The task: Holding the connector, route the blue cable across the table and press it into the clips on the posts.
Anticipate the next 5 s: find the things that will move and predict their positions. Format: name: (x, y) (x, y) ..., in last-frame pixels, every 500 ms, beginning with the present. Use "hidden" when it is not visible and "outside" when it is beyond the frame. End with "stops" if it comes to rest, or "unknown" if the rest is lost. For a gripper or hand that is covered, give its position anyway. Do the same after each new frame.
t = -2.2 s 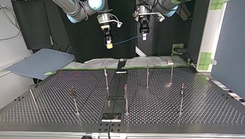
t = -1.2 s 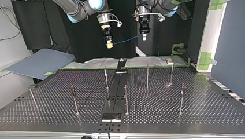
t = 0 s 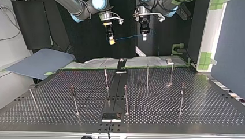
blue cable with connector: (144, 35) (146, 38) (148, 42) (151, 45) (157, 48) (162, 54) (167, 62) (172, 70) (174, 77) (177, 82) (178, 83)
robot's left gripper: (145, 40) (146, 39) (149, 42) (157, 49) (167, 51) (177, 58) (185, 71) (188, 78) (193, 83) (196, 88) (201, 93)
robot's right gripper: (112, 41) (112, 42) (117, 49) (122, 58) (125, 61) (132, 64) (138, 67) (140, 73) (144, 82) (146, 87) (146, 85)

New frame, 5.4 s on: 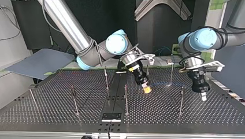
blue cable with connector: (179, 84) (180, 88) (179, 91) (178, 89) (177, 87) stops
robot's left gripper: (205, 100) (198, 100) (199, 99) (200, 93) (194, 82) (189, 76) (181, 74) (167, 78) (171, 88) (169, 95) (168, 95)
robot's right gripper: (148, 88) (145, 94) (143, 95) (143, 93) (141, 91) (140, 90) (139, 90) (135, 90) (135, 90) (134, 91) (133, 91)

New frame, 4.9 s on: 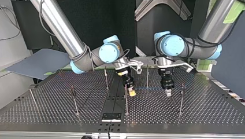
blue cable with connector: (176, 88) (176, 87) (176, 86) (176, 86) (175, 84) (173, 78) (172, 73) (171, 72) (171, 73) (171, 74) (172, 75)
robot's left gripper: (169, 95) (168, 93) (169, 91) (170, 91) (165, 85) (161, 76) (158, 67) (154, 67) (155, 69) (156, 74) (160, 80)
robot's right gripper: (133, 91) (133, 91) (133, 89) (132, 90) (131, 86) (130, 76) (128, 71) (127, 69) (124, 70) (121, 72) (120, 77)

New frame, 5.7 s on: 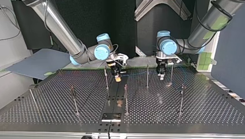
robot's left gripper: (161, 77) (159, 73) (154, 67) (143, 66) (137, 71) (138, 70) (139, 76) (138, 75) (136, 75) (138, 76) (140, 78)
robot's right gripper: (119, 77) (118, 78) (117, 78) (116, 79) (116, 77) (115, 77) (115, 77) (115, 77) (115, 77) (114, 79) (110, 80)

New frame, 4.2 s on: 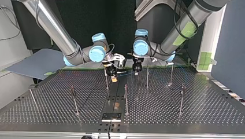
blue cable with connector: (171, 76) (171, 77) (170, 78) (168, 79) (167, 80) (166, 83) (165, 88) (164, 91) (163, 93) (163, 90) (163, 88)
robot's left gripper: (136, 75) (139, 77) (141, 79) (141, 81) (141, 86) (137, 88) (138, 94) (139, 101) (139, 100) (138, 94) (136, 85)
robot's right gripper: (115, 77) (113, 80) (108, 81) (104, 85) (98, 87) (100, 86) (99, 88) (92, 93) (90, 94) stops

